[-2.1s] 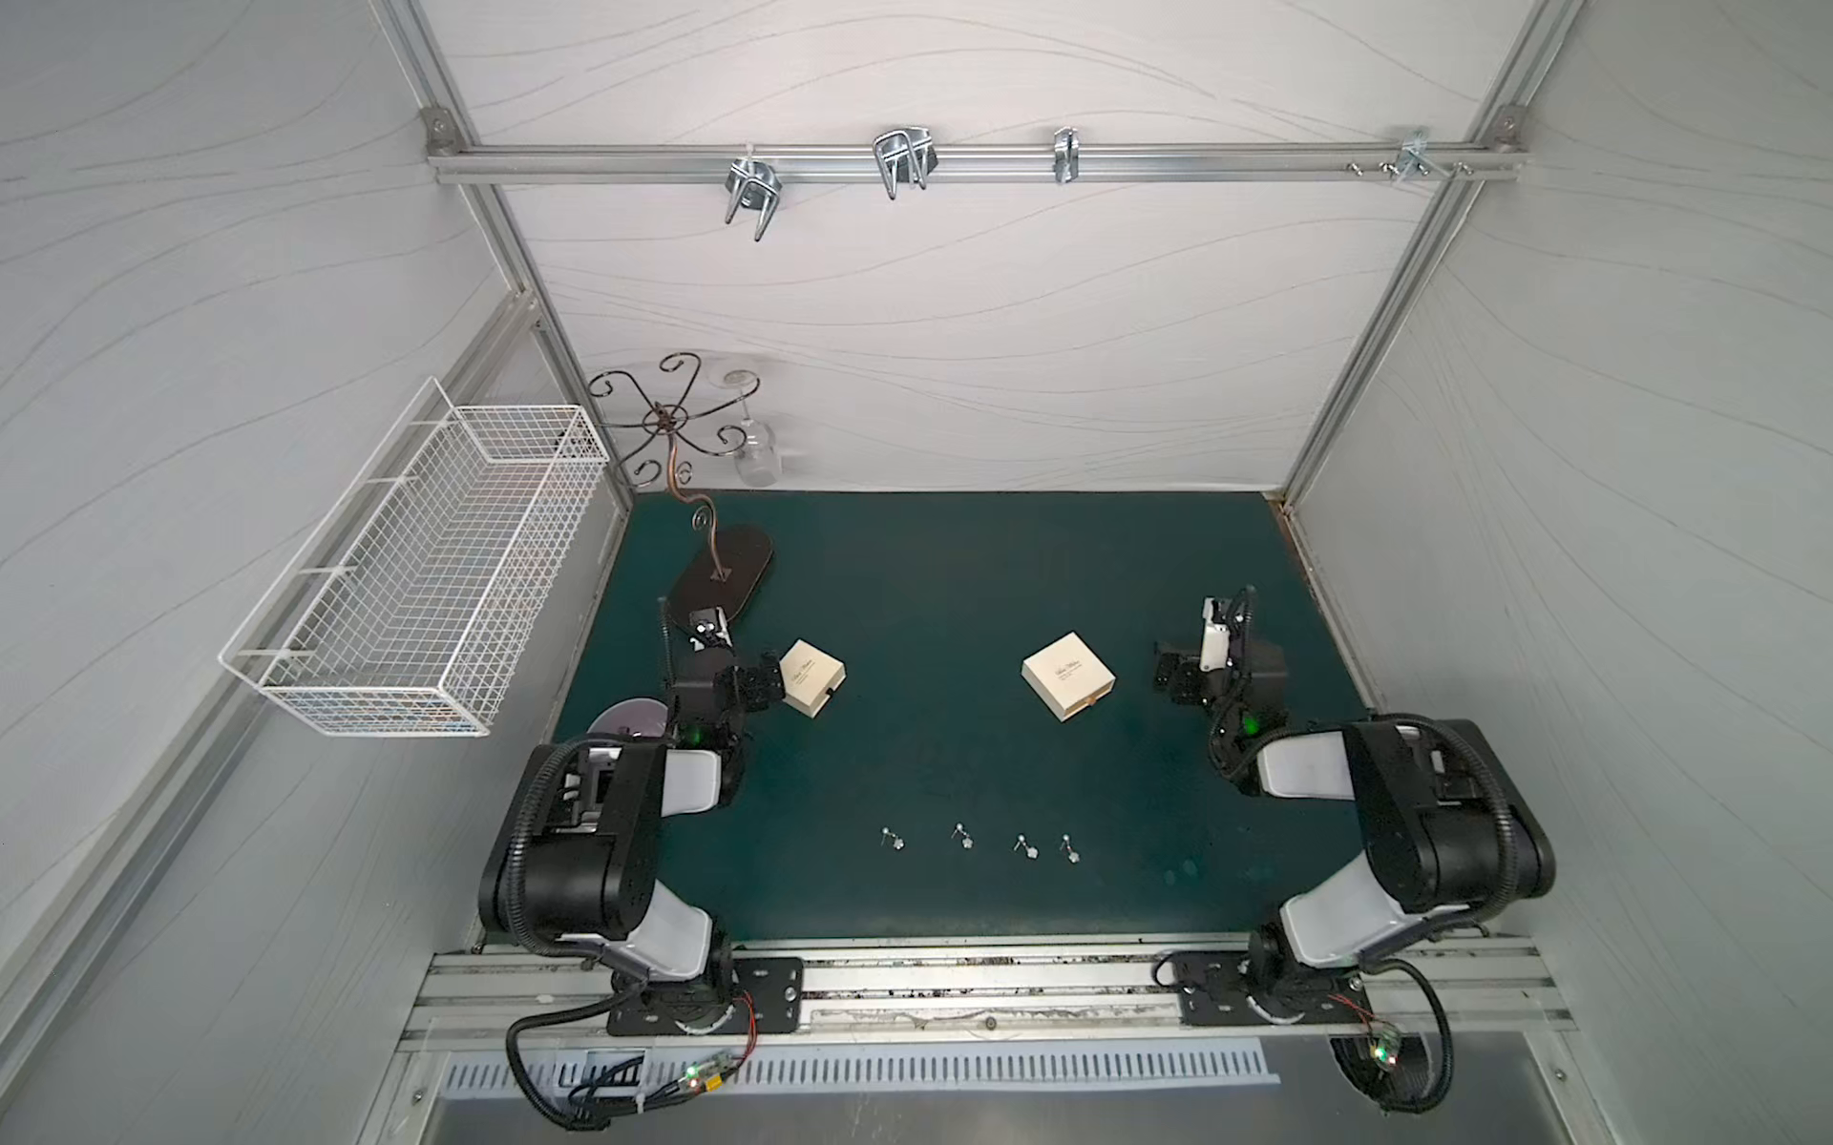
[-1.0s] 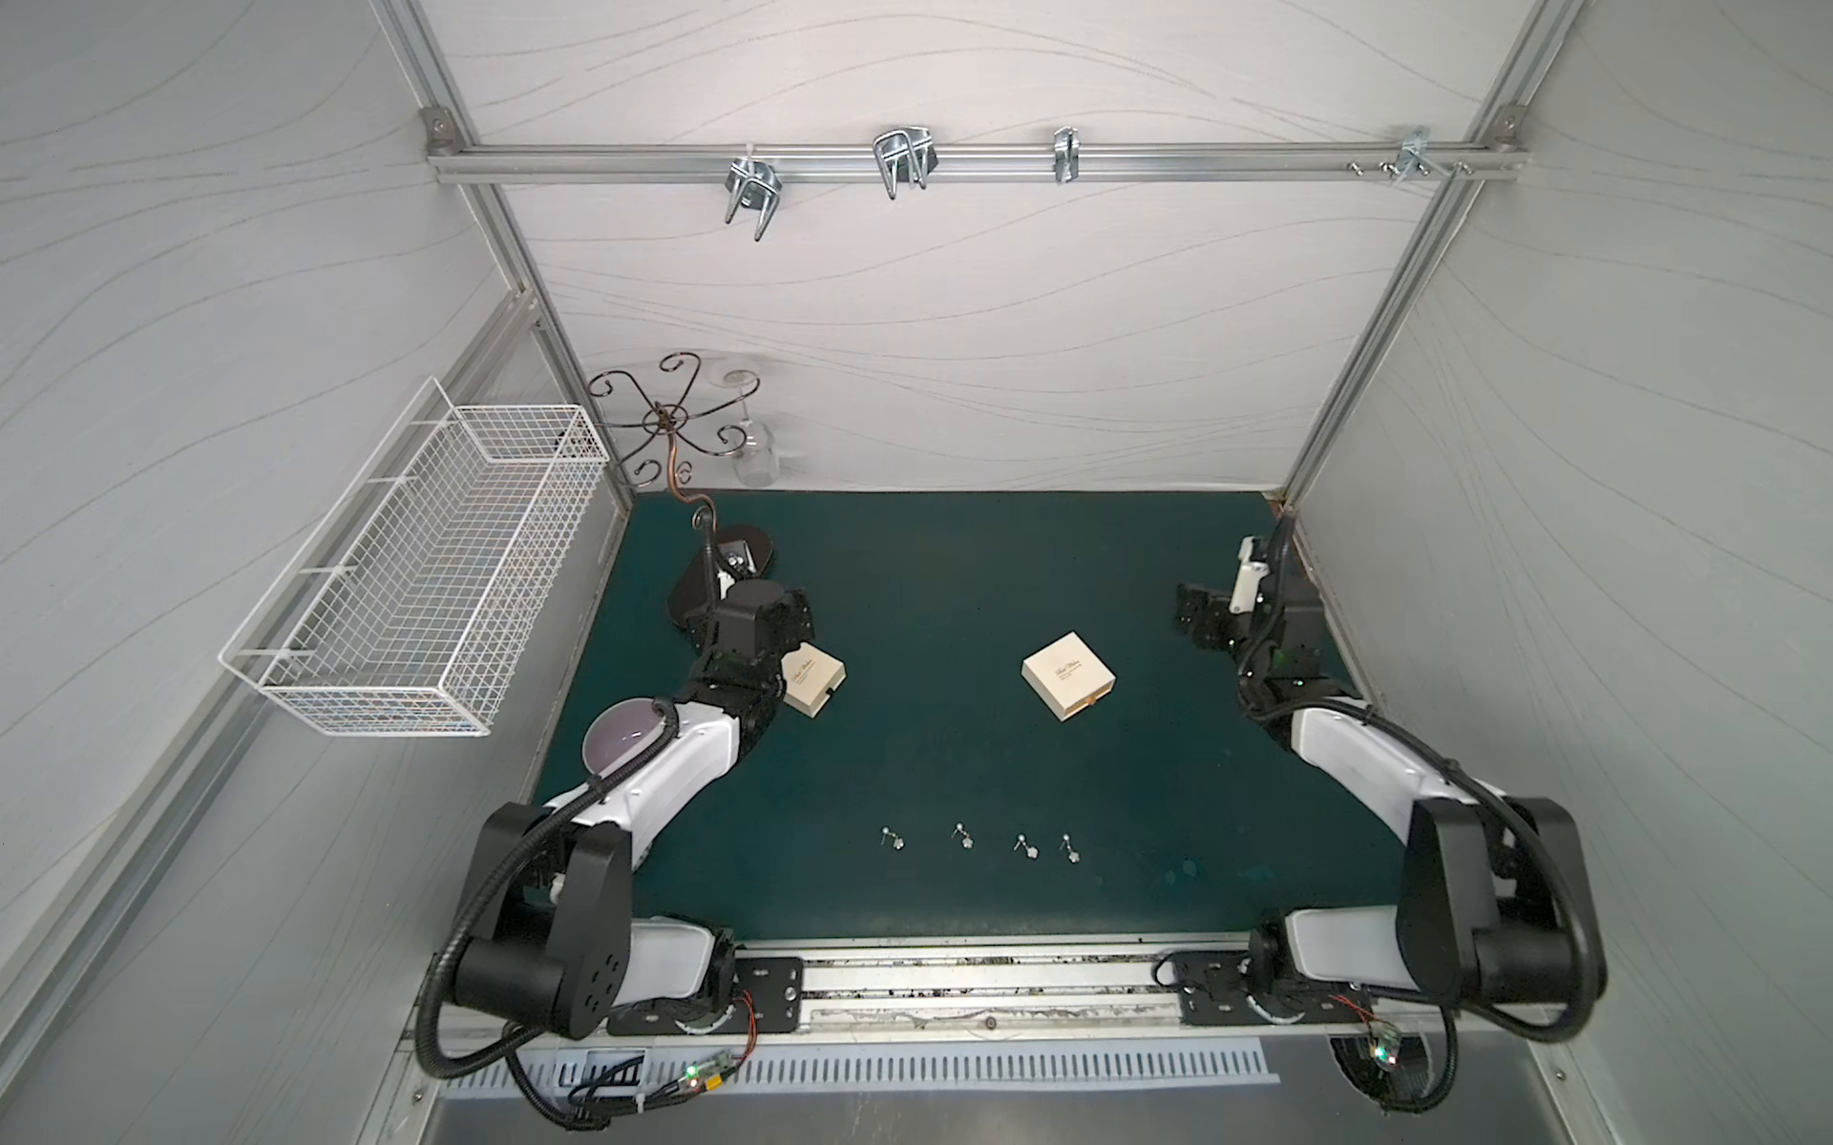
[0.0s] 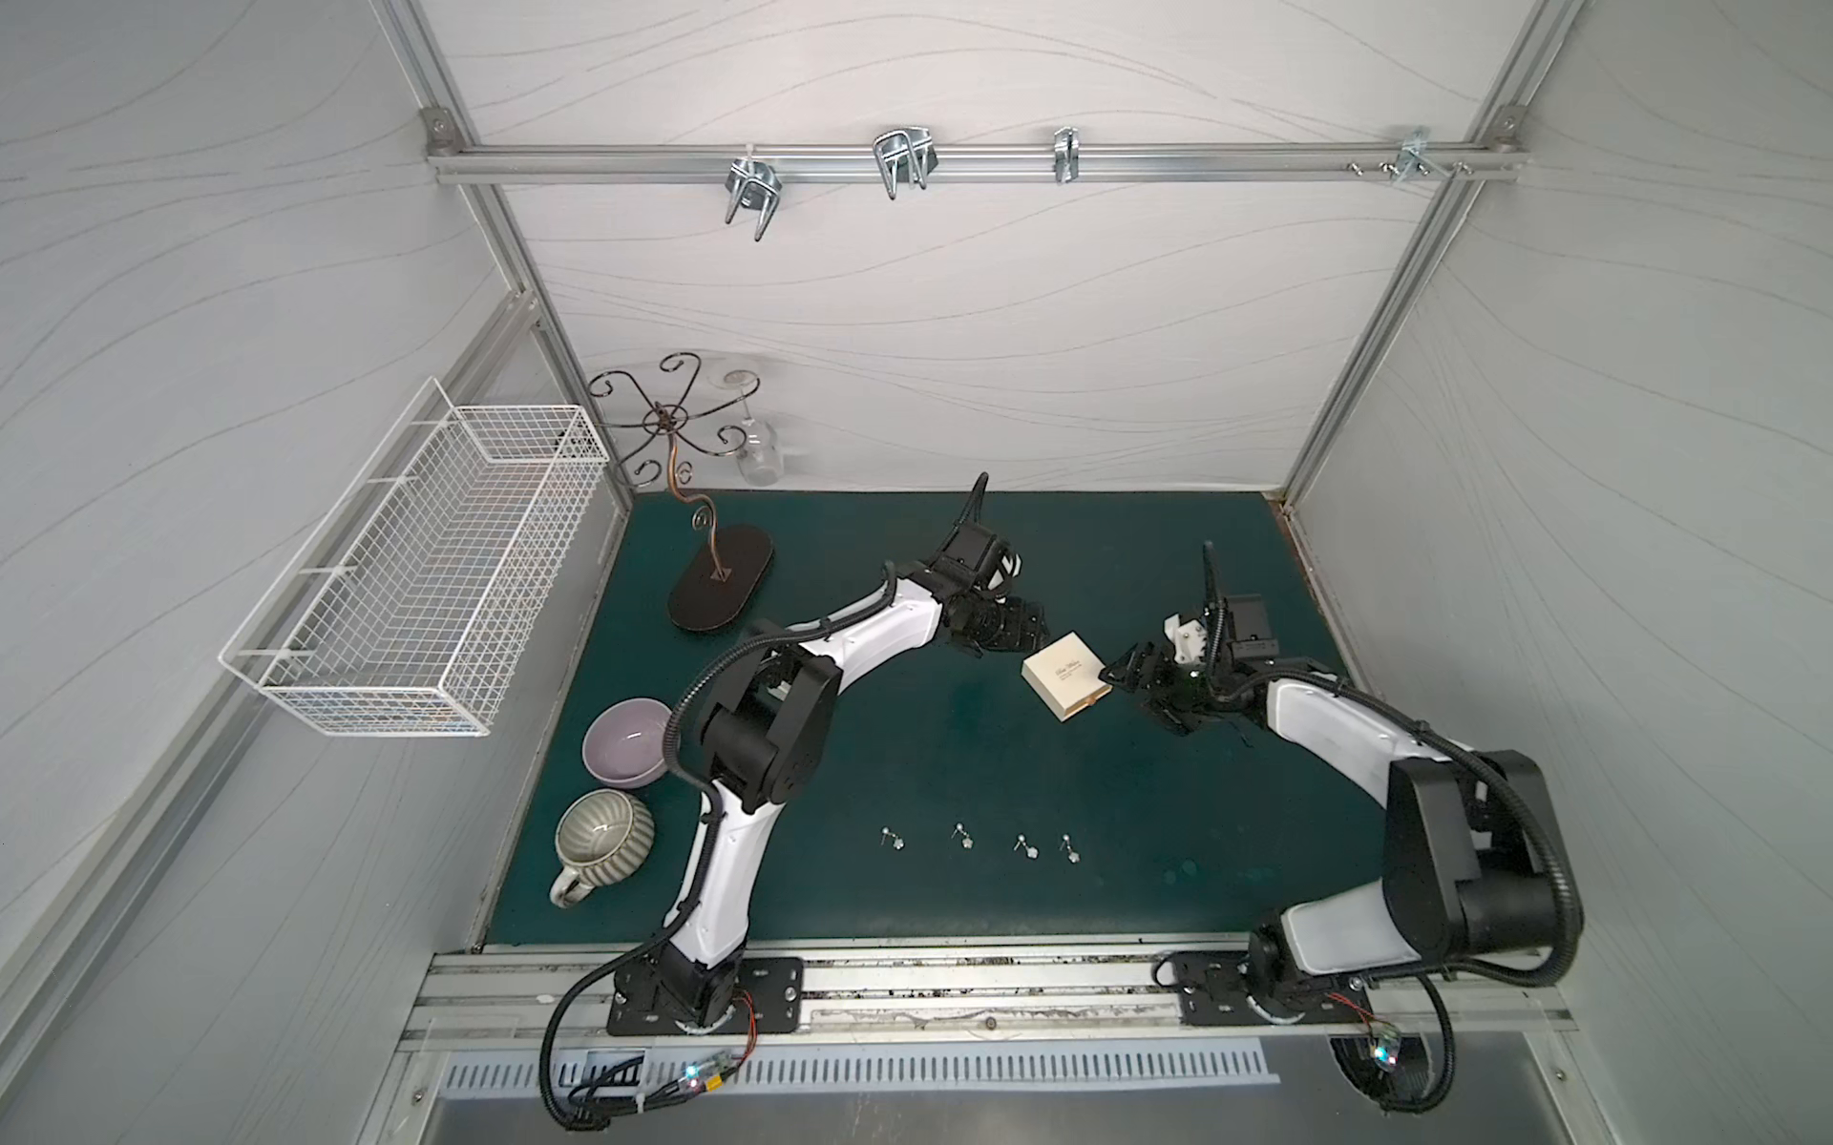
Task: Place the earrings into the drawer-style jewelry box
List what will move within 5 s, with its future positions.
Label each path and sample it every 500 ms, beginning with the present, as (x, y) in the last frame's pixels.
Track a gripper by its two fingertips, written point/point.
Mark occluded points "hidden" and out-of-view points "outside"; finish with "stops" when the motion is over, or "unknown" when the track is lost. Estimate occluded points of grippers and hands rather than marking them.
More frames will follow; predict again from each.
cream drawer-style jewelry box: (1068, 676) (1068, 676) (1058, 676) (1047, 676) (1037, 676) (1034, 693) (1028, 707) stops
left gripper: (1034, 653)/(1048, 630) (1042, 658)/(1063, 638) (1035, 652)/(1054, 633) (1027, 645)/(1045, 627) (1020, 638)/(1037, 621) (1020, 681)/(1042, 661) (1014, 708)/(1031, 694) (1002, 698)/(1017, 687) stops
right gripper: (1103, 681)/(1105, 667) (1091, 678)/(1097, 664) (1082, 679)/(1086, 666) (1072, 680)/(1076, 668) (1063, 681)/(1066, 670) (1054, 676)/(1060, 661) (1045, 677)/(1048, 662) (1085, 686)/(1080, 669) (1071, 705)/(1068, 688) stops

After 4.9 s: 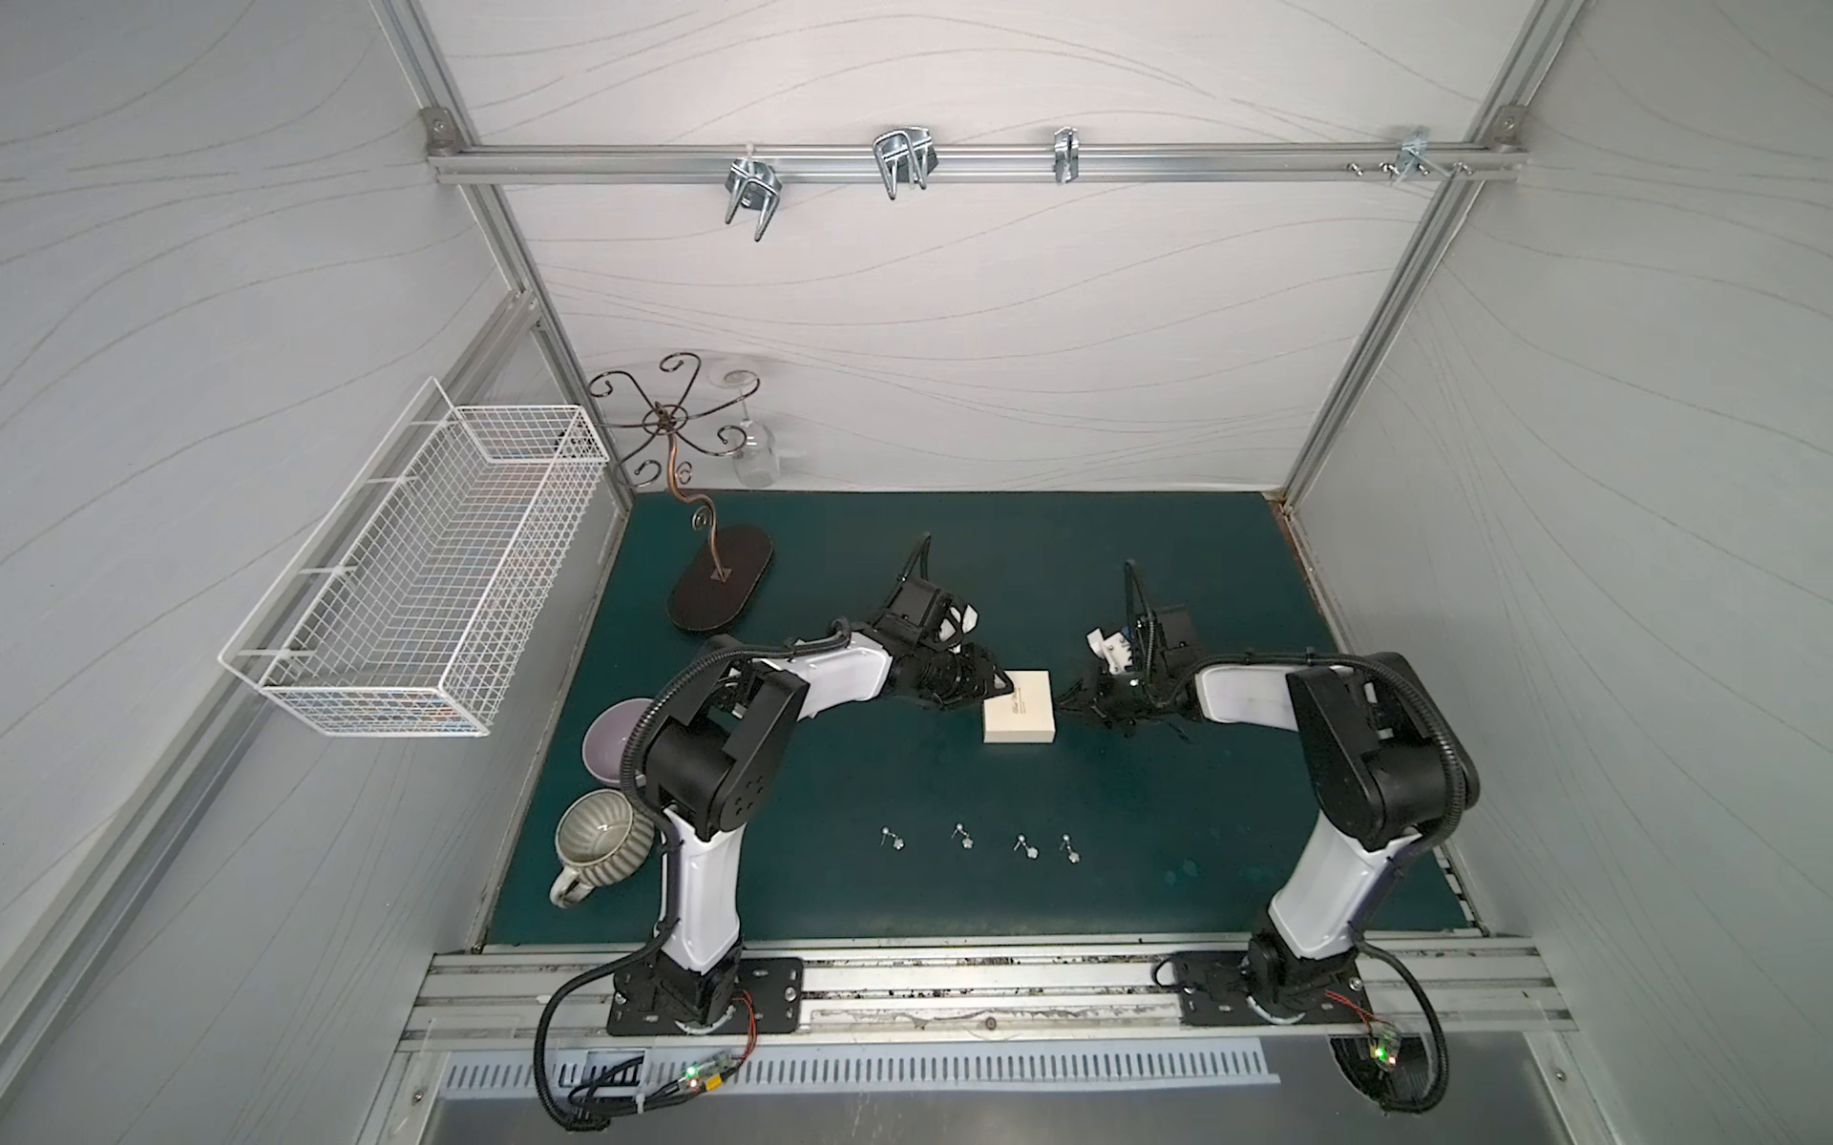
left gripper: (1000, 698)/(1014, 687) (988, 704)/(1000, 693) (988, 704)/(1000, 693) (991, 707)/(1002, 696) (991, 707)/(1000, 696) (991, 707)/(1000, 696) (989, 707)/(1000, 696) (982, 705)/(992, 693) (958, 715)/(968, 698) (919, 776)/(934, 759) (919, 774)/(934, 757)
right gripper: (1060, 704)/(1060, 690) (1054, 698)/(1054, 690) (1063, 698)/(1063, 690) (1097, 698)/(1097, 690) (1117, 698)/(1117, 690) (1123, 699)/(1123, 690) (1123, 700)/(1123, 686) (1117, 712)/(1117, 695) (1074, 772)/(1078, 757) (1066, 842)/(1083, 839) (1059, 841)/(1076, 839)

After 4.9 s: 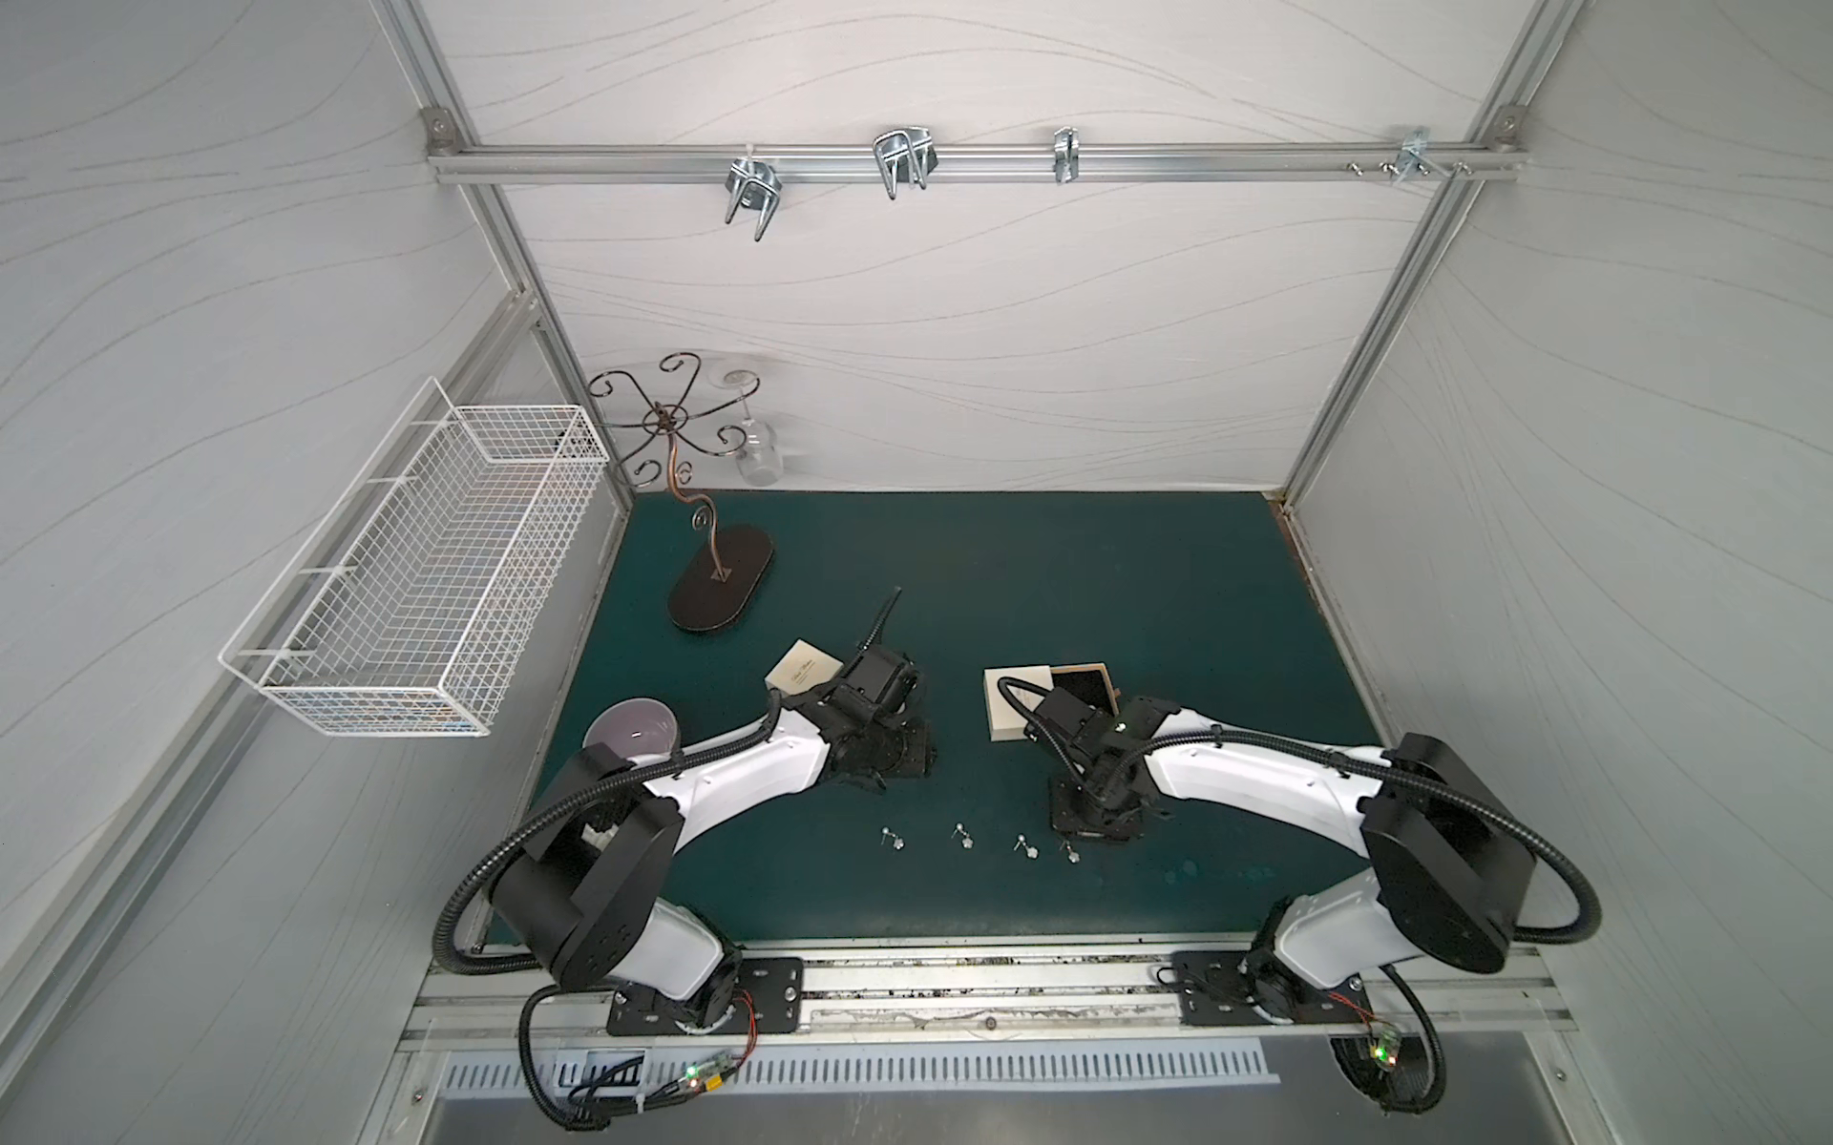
pearl earring: (1068, 847) (1068, 847) (1068, 847) (1068, 847) (1066, 830) (1065, 807) (1062, 804) stops
left gripper: (919, 776)/(934, 759) (919, 770)/(934, 753) (917, 767)/(931, 750) (916, 767)/(931, 750) (951, 788)/(967, 765) (994, 816)/(1015, 788) (1020, 819)/(1042, 793) (1039, 819)/(1060, 796) stops
right gripper: (1060, 842)/(1077, 839) (1057, 839)/(1074, 839) (1059, 839)/(1071, 839) (1062, 839)/(1068, 839) (1061, 822)/(1068, 822) (1059, 798)/(1068, 798) (1058, 795)/(1067, 795) (1057, 793)/(1066, 793) (1057, 791)/(1067, 793) (1058, 787)/(1073, 794) (1057, 771)/(1072, 779)

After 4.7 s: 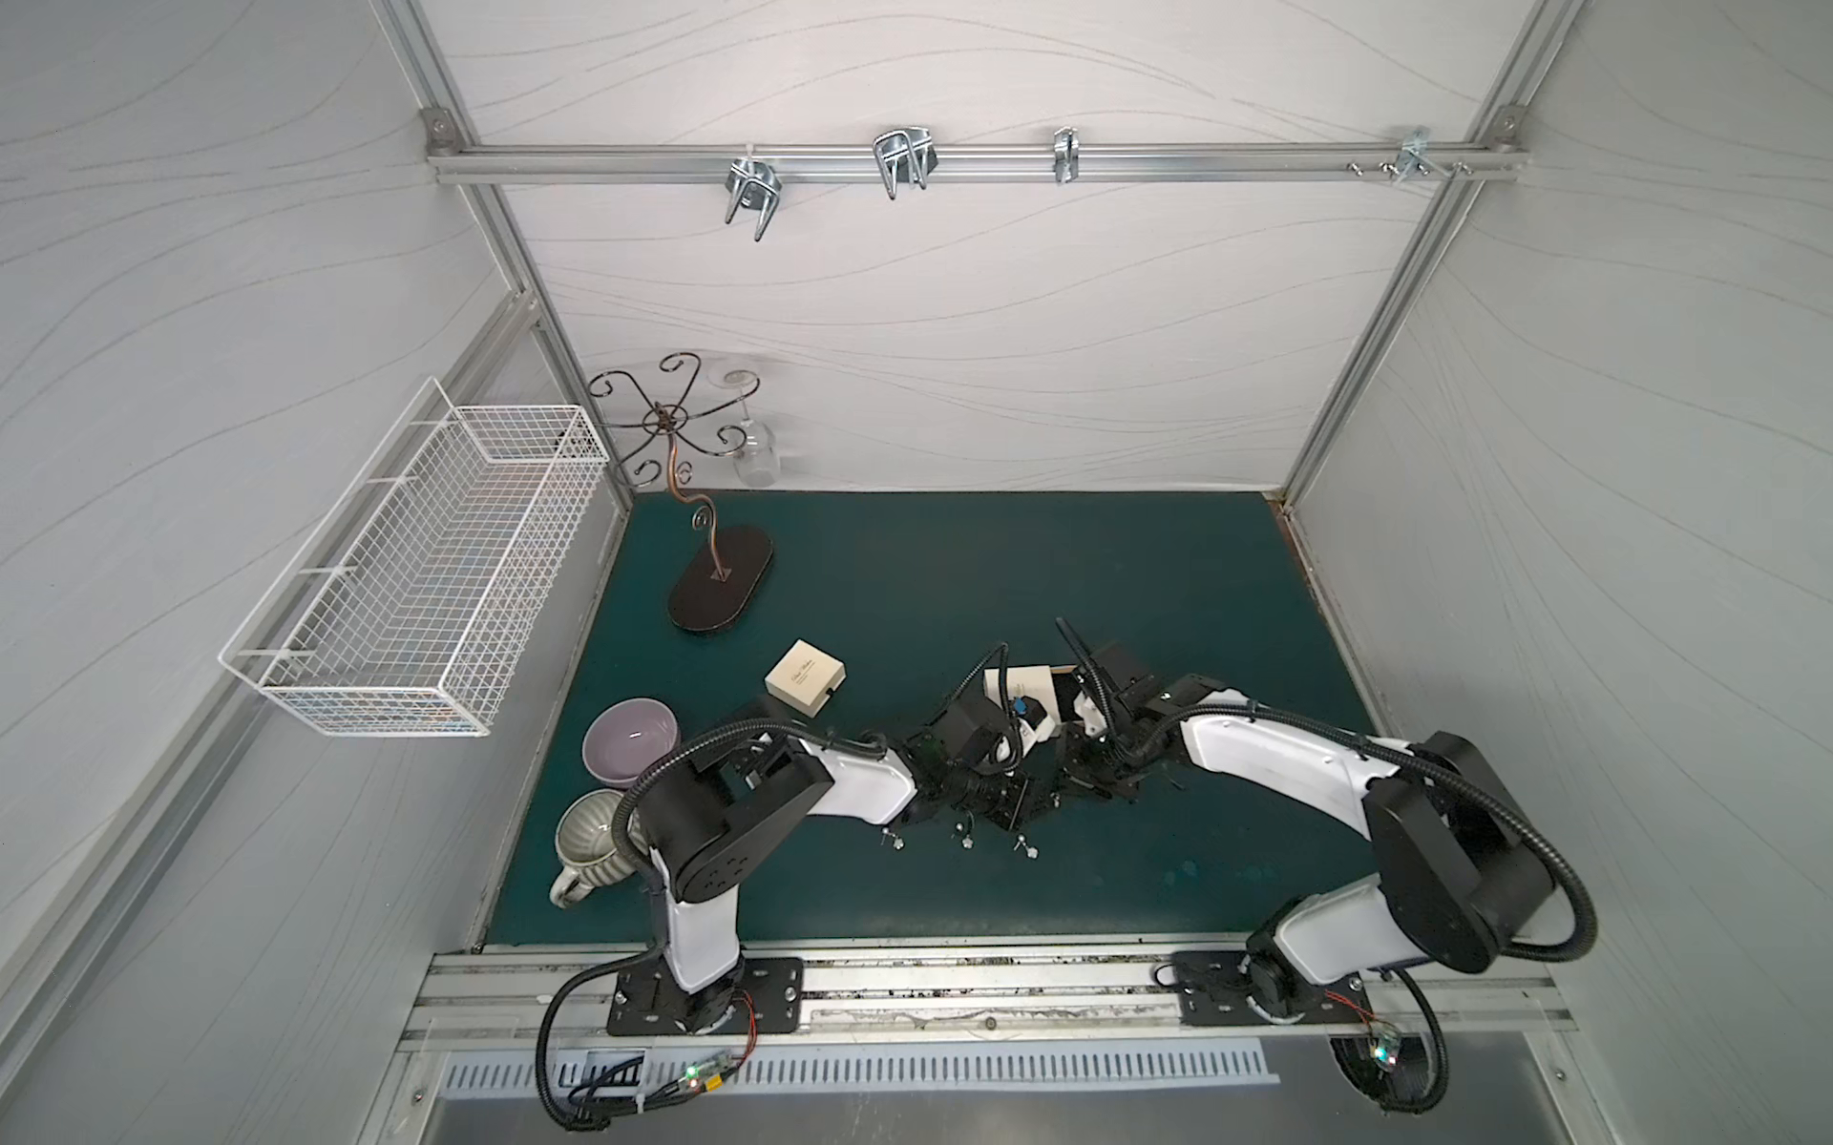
pearl earring: (1060, 801) (1040, 794) (1020, 786) (1000, 776) (980, 763) (959, 750) (957, 750) (962, 753) (962, 756) (980, 749) (1040, 718)
left gripper: (1051, 810)/(1060, 801) (1031, 802)/(1039, 794) (1011, 795)/(1018, 786) (991, 785)/(997, 777) (971, 772)/(977, 765) (951, 759)/(957, 753) (951, 759)/(957, 753) (954, 761)/(959, 753) (951, 767)/(957, 750) (940, 768)/(953, 741) (899, 744)/(919, 713)
right gripper: (1060, 784)/(1077, 796) (1055, 760)/(1067, 764) (1051, 736)/(1057, 732) (1035, 728)/(1038, 718) (1003, 743)/(1006, 731) (971, 759)/(974, 744) (959, 759)/(962, 744) (962, 756)/(965, 747) (962, 753)/(965, 747) (977, 747)/(979, 741) (1034, 718)/(1037, 713)

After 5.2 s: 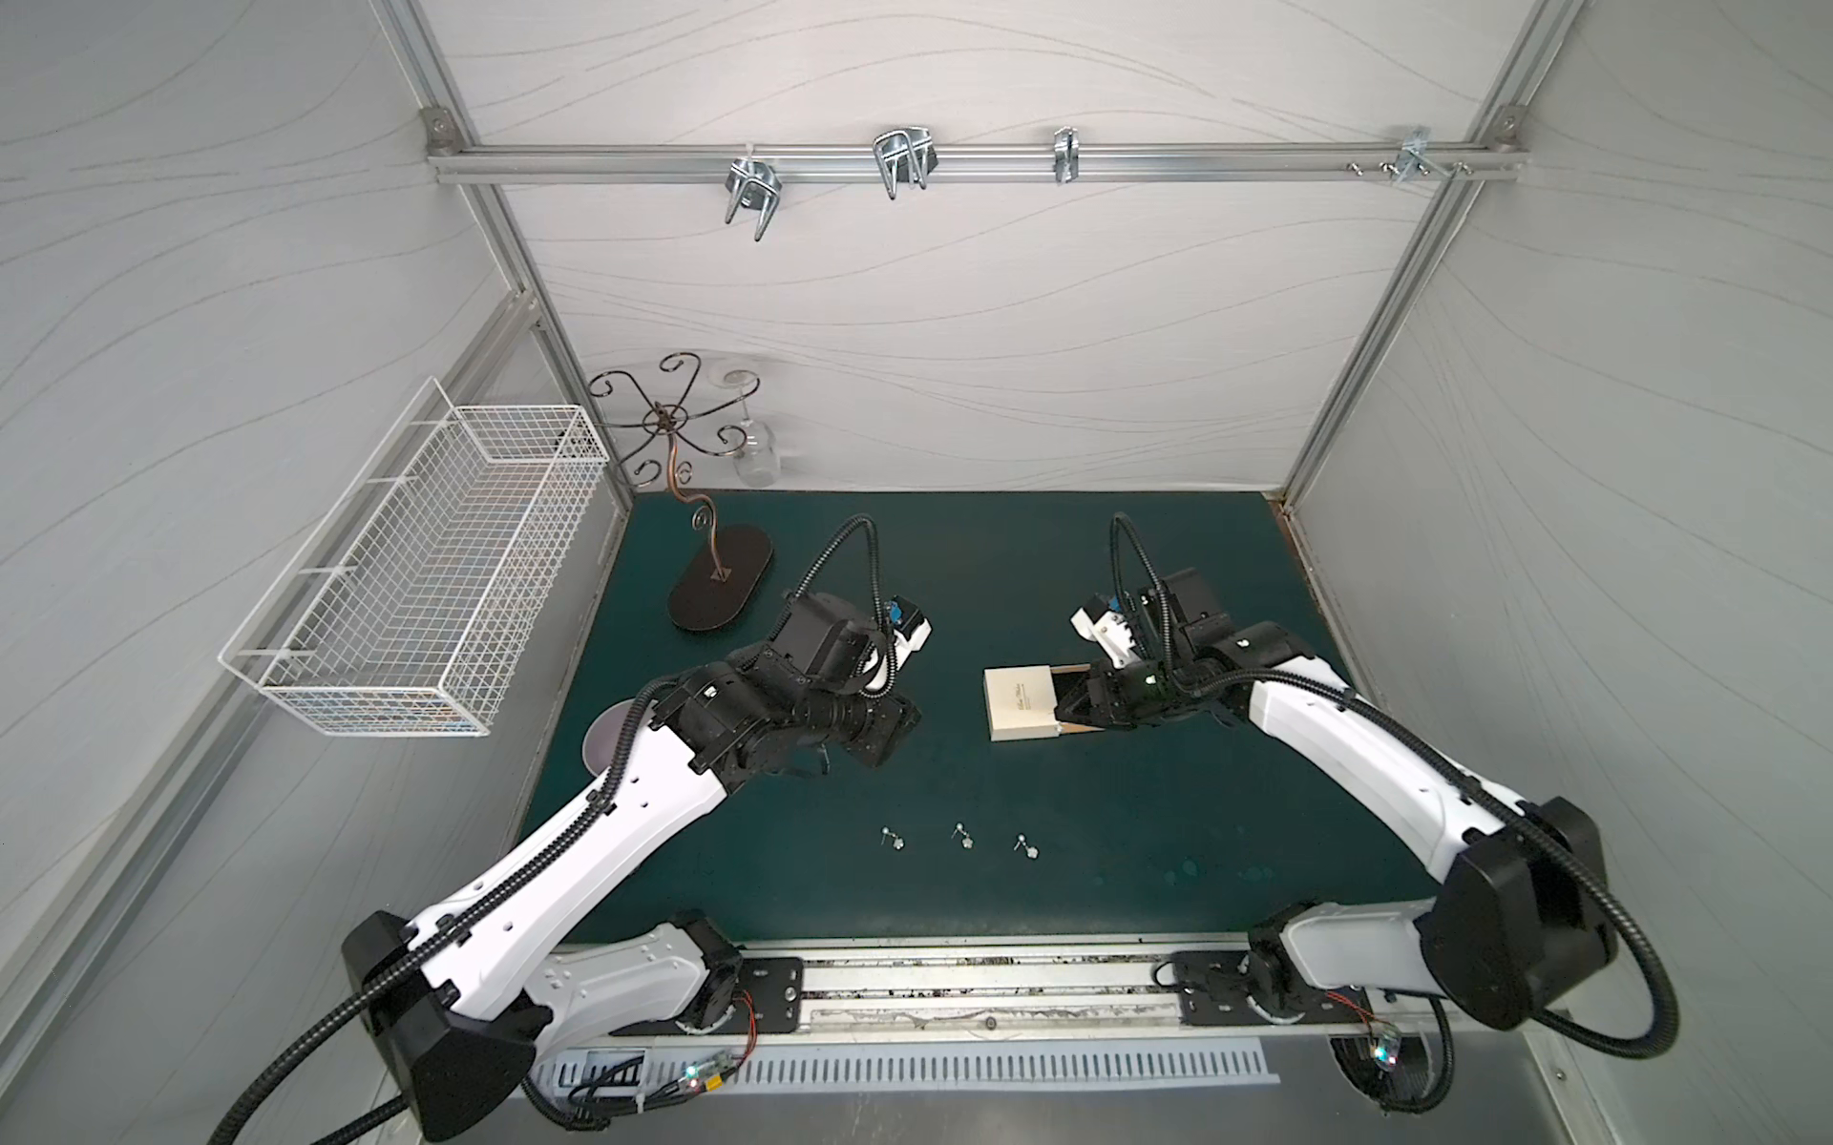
pearl earring: (1060, 718) (1108, 710) (1108, 708) (1107, 698) stops
right gripper: (1054, 716)/(1057, 710) (1103, 704)/(1108, 704) (1103, 702)/(1108, 702) (1101, 692)/(1107, 692) stops

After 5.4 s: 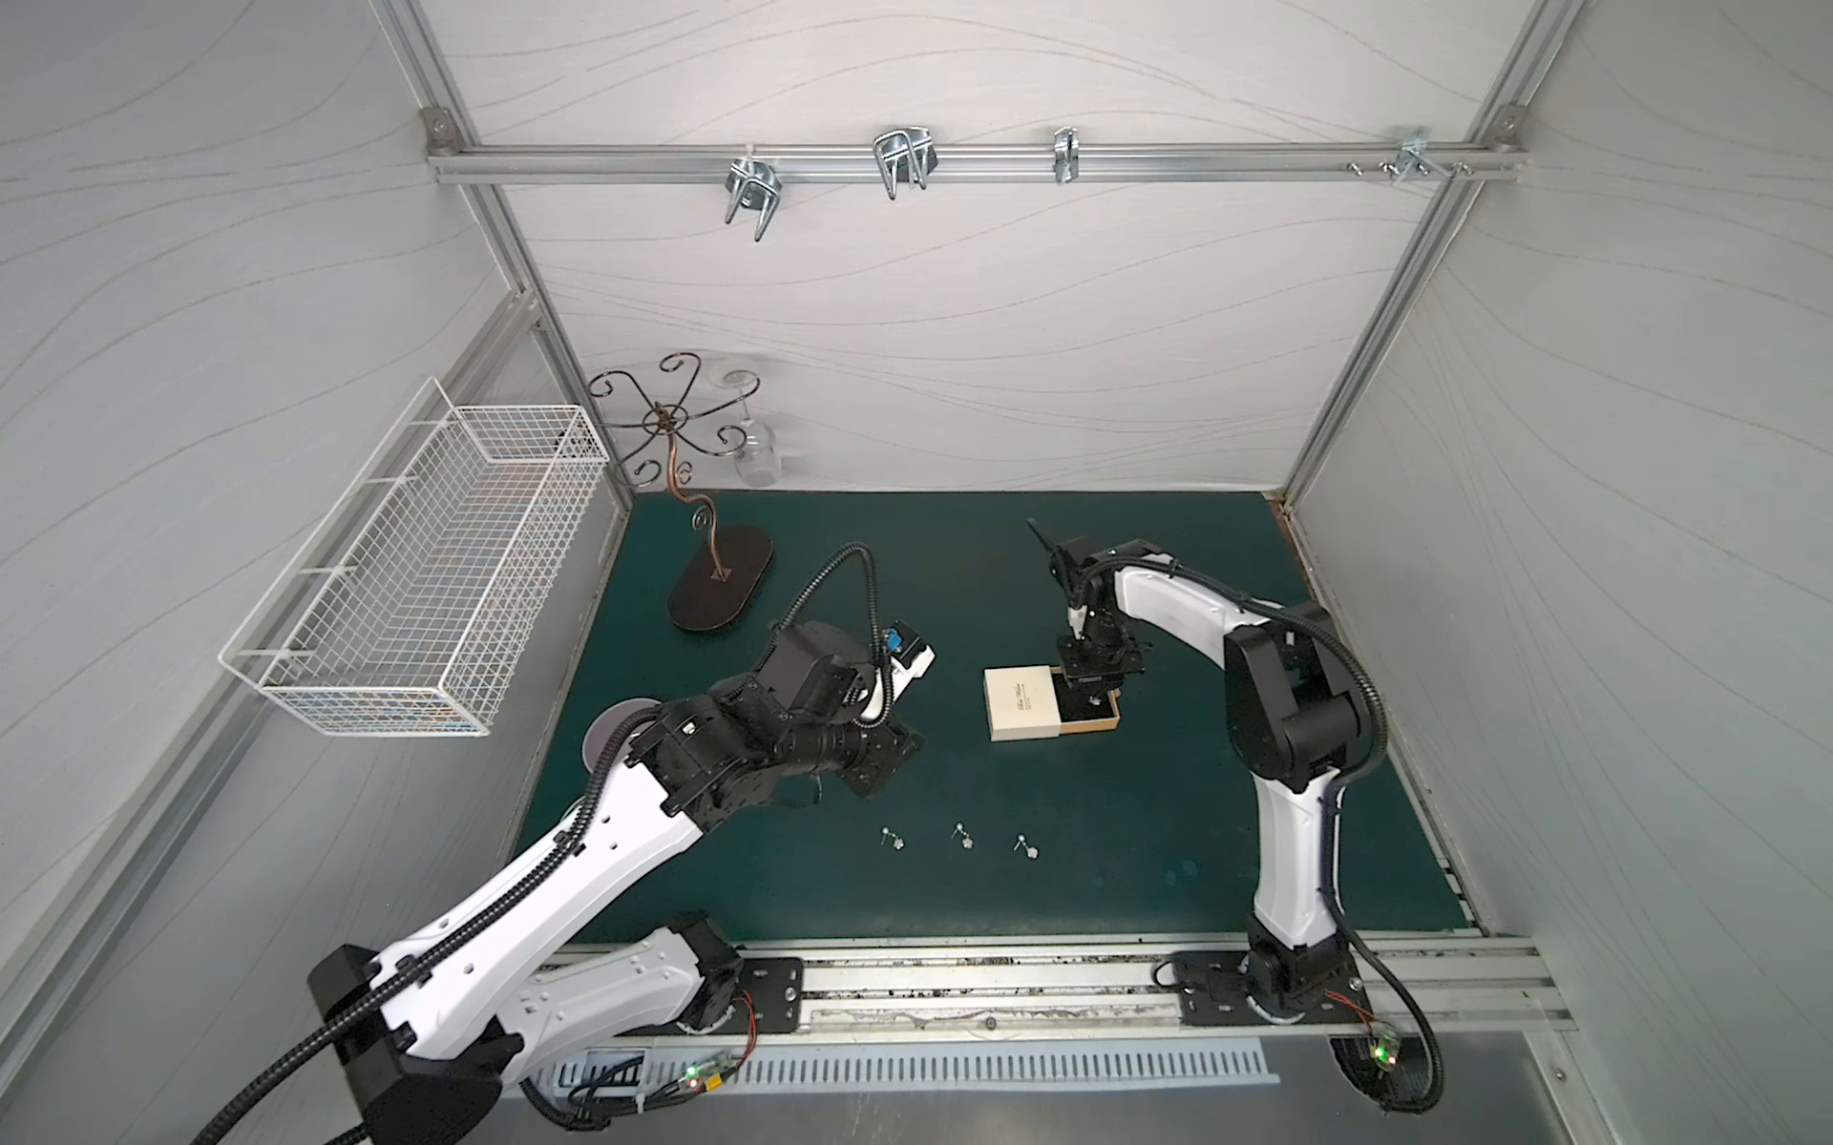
left gripper: (899, 761)/(922, 739) (899, 761)/(924, 739) (899, 761)/(925, 739) (899, 761)/(925, 739) (899, 761)/(925, 739) (899, 761)/(925, 739) (899, 761)/(924, 739) (898, 762)/(920, 737) (875, 768)/(892, 725) (866, 788)/(880, 745) (868, 790)/(882, 747)
right gripper: (1088, 690)/(1097, 690) (1088, 690)/(1097, 690) (1087, 690)/(1099, 690) (1084, 689)/(1104, 689) (1083, 687)/(1105, 687) (1083, 687)/(1105, 687) (1080, 684)/(1104, 683) (1071, 685)/(1097, 682) (1024, 816)/(1049, 816) (1012, 837)/(1034, 835) (1008, 839)/(1028, 839)

